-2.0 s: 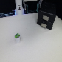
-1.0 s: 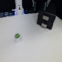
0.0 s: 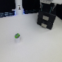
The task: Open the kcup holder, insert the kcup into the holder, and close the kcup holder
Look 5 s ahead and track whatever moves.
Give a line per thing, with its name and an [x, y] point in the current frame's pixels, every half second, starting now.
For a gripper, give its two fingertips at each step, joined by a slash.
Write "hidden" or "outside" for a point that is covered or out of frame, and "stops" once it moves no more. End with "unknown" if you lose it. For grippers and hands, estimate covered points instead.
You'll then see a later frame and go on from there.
black k-cup drawer with silver handle: [46, 17] [46, 17] [46, 17] [46, 17] [46, 17] [46, 18] [46, 19] [45, 21] [45, 22] [45, 24] [45, 23]
robot gripper: [42, 11]/[50, 13] [43, 15]/[51, 17] [43, 18]/[50, 20] [43, 18]/[49, 21] [42, 19]/[49, 21] [42, 21]/[48, 23] [41, 23]/[48, 26] [40, 26]/[47, 29] [39, 27]/[47, 31] [38, 30]/[46, 35] [38, 30]/[47, 36]

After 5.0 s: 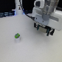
robot gripper: [38, 30]/[47, 36] [37, 27]/[45, 35] [35, 24]/[41, 34] [32, 24]/[36, 36] [28, 26]/[31, 37] [23, 29]/[25, 39] [19, 32]/[20, 41] [16, 35]/[17, 44] [16, 37]/[17, 46] [17, 37]/[17, 45] [17, 37]/[17, 42]

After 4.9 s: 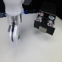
white k-cup with green lid: [17, 39] [18, 37] [22, 29] [29, 21] [35, 14] [40, 11] [44, 11] [45, 13] [46, 16] [46, 17] [46, 17]
robot gripper: [17, 38]/[17, 43] [18, 35]/[18, 40] [22, 27]/[23, 32] [28, 18]/[30, 23] [34, 11]/[37, 16] [39, 8]/[43, 12] [42, 9]/[46, 11] [43, 10]/[49, 13] [42, 12]/[49, 15] [41, 13]/[49, 16] [41, 12]/[49, 16]

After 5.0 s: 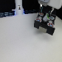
white k-cup with green lid: [46, 17] [45, 19] [45, 20] stops
robot gripper: [41, 12]/[49, 16] [40, 11]/[46, 15] [40, 9]/[46, 13] [39, 10]/[46, 14] [38, 11]/[46, 16] [38, 13]/[45, 18] [38, 15]/[45, 20] [38, 15]/[46, 20] [39, 15]/[48, 19] [37, 17]/[47, 20] [35, 18]/[45, 21]

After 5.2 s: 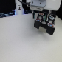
black k-cup drawer with silver handle: [45, 23] [45, 23] [45, 23] [45, 23] [45, 22] [46, 21] [46, 19] [46, 17] stops
robot gripper: [34, 19]/[45, 22] [35, 23]/[46, 25] [36, 26]/[47, 29] [37, 30]/[47, 33] [39, 29]/[49, 31] [41, 28]/[50, 29] [45, 25]/[52, 25] [47, 22]/[53, 22] [47, 19]/[54, 19] [48, 17]/[55, 17] [48, 17]/[55, 17]

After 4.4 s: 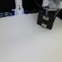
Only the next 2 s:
robot gripper: [48, 17]/[55, 18] [48, 17]/[55, 17] [48, 16]/[55, 16] stops

